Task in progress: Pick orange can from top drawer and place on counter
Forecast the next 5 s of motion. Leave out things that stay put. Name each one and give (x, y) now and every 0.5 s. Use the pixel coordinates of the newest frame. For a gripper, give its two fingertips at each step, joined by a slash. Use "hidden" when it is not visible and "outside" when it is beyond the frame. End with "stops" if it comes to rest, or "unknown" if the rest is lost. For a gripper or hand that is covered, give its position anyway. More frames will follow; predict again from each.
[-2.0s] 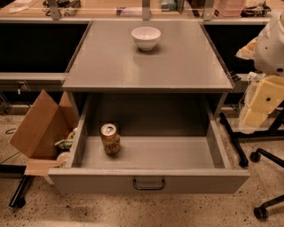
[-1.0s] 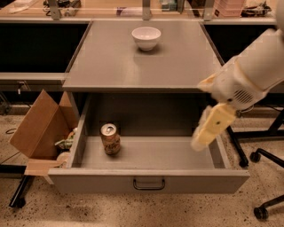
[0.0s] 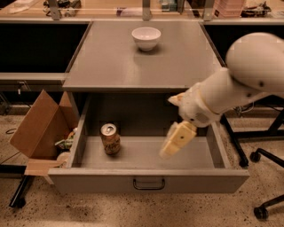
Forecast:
orange can: (111, 139) (111, 139) (111, 139) (111, 139) (111, 139) (111, 139) (111, 139) (111, 139) (117, 130) (125, 118) (130, 112)
robot gripper: (164, 155)/(169, 100) (148, 155)/(154, 103) (135, 154)/(141, 107) (125, 154)/(132, 109) (117, 154)/(124, 109) (111, 154)/(119, 110) (107, 150)/(113, 117) (105, 142)/(109, 126) (112, 132)/(115, 116) (121, 120)/(123, 103) (127, 113)/(128, 96)

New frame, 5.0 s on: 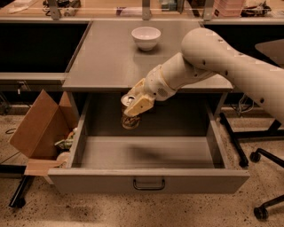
orange can: (130, 112) (133, 94) (134, 73) (135, 60) (137, 57) (139, 59) (138, 62) (137, 62) (137, 62) (135, 62) (134, 62)
robot gripper: (127, 113)/(128, 96) (130, 94)/(132, 77) (131, 71)/(134, 55) (131, 57)/(135, 42) (132, 52)/(137, 39) (133, 54)/(138, 42) (132, 56)/(136, 45) (130, 57)/(135, 45) (130, 58)/(135, 45) (130, 60)/(137, 41) (130, 61)/(141, 37)

